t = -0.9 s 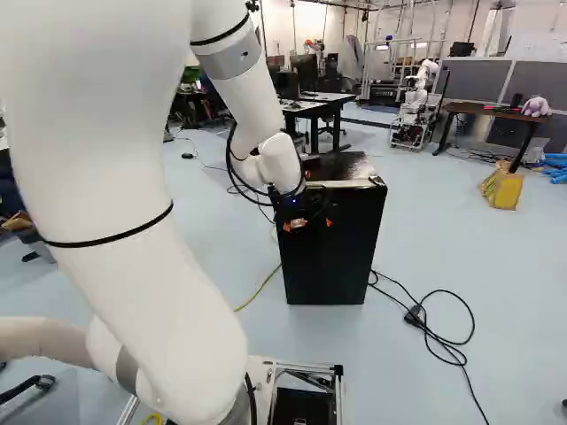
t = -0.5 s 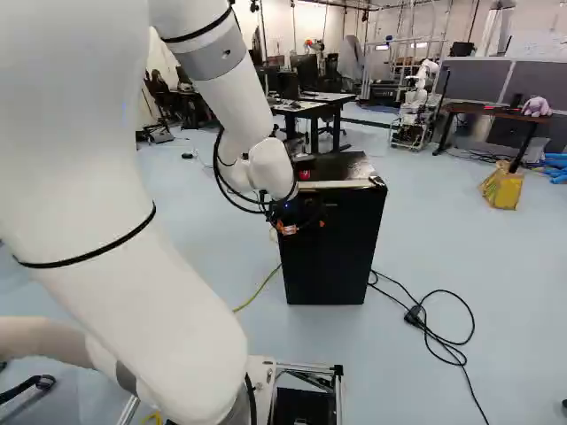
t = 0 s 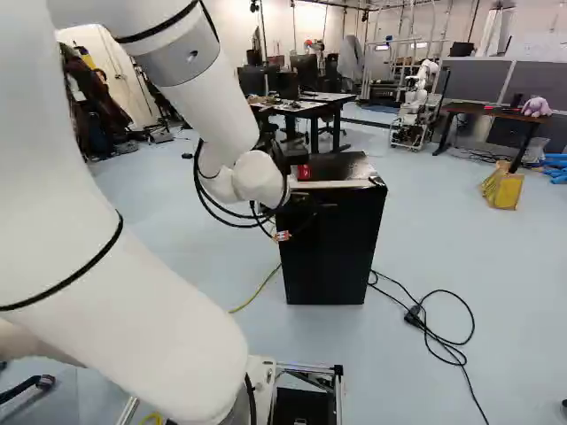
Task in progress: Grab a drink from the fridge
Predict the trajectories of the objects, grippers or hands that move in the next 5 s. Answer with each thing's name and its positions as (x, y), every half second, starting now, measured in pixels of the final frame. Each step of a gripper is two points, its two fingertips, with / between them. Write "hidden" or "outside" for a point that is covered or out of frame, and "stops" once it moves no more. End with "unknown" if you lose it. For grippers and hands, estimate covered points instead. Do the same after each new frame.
red soda can: (303, 166) (303, 166) (303, 166) (303, 166) (303, 166) (303, 166) (303, 166) (304, 166) (304, 161) (303, 154) (302, 151)
black robot gripper: (273, 202)/(315, 201) (274, 184)/(314, 185) (279, 174)/(318, 176) (283, 171)/(320, 174) (285, 169)/(320, 171) (286, 167)/(319, 168) (288, 165)/(319, 166) (294, 166)/(315, 166) (296, 162)/(312, 163) (295, 156)/(311, 157) (294, 153)/(310, 154)

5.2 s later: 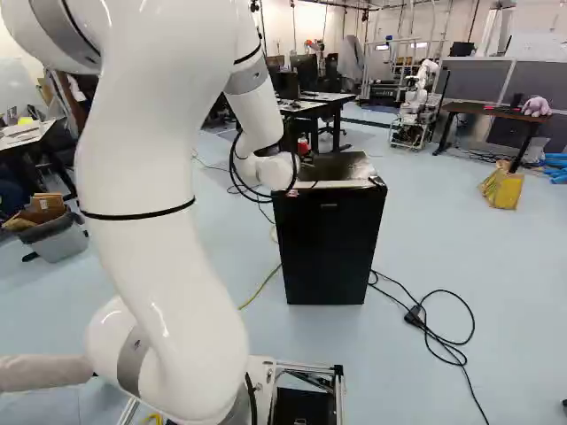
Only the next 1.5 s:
red soda can: (301, 150) (294, 155) (284, 165) (272, 178)
black robot gripper: (293, 152)/(310, 154) (286, 157)/(302, 159) (275, 167)/(293, 169) (262, 181)/(282, 183)

